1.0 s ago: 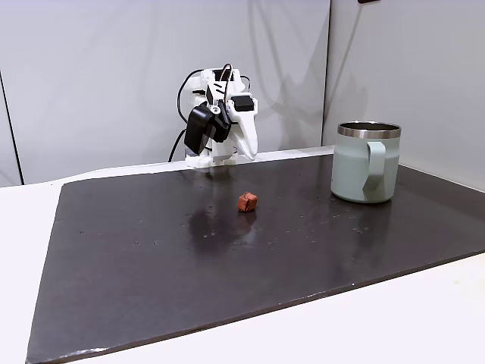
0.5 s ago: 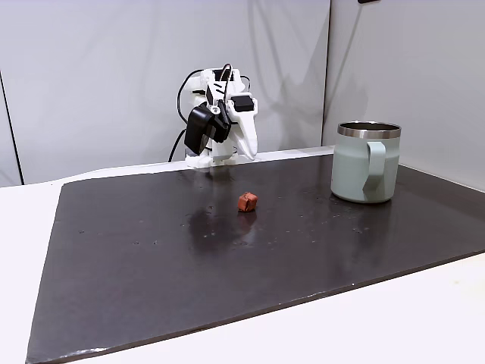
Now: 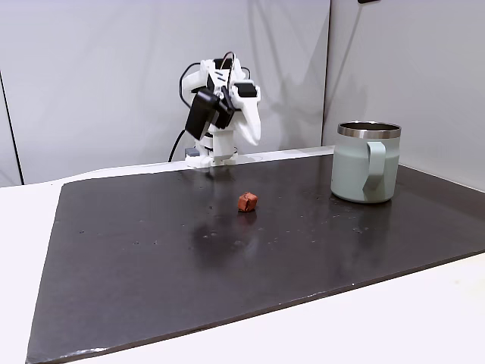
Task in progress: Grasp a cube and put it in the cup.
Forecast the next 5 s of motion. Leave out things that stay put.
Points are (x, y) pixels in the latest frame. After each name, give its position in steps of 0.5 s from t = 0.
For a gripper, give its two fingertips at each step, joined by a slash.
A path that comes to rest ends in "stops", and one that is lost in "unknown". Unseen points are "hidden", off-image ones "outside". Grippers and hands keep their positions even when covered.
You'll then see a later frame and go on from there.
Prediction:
small red-brown cube: (247, 202) (247, 202) (247, 202) (247, 202) (247, 202) (247, 202) (247, 202) (236, 200) (236, 162) (277, 133) (318, 104)
white robot gripper: (254, 143)/(257, 145) (233, 107)/(236, 108) (227, 141)/(231, 142) (244, 168)/(254, 169) (248, 172)/(271, 178) (243, 187)/(265, 195) (239, 202)/(260, 212) (231, 201)/(246, 208) (233, 164)/(247, 171) (272, 136)/(288, 139) (311, 109)/(330, 108)

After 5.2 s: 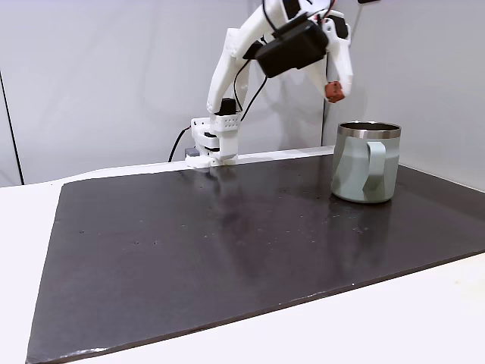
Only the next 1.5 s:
white robot gripper: (327, 98)/(346, 95) (339, 105)/(361, 100) (350, 111)/(376, 106) (360, 117)/(388, 110)

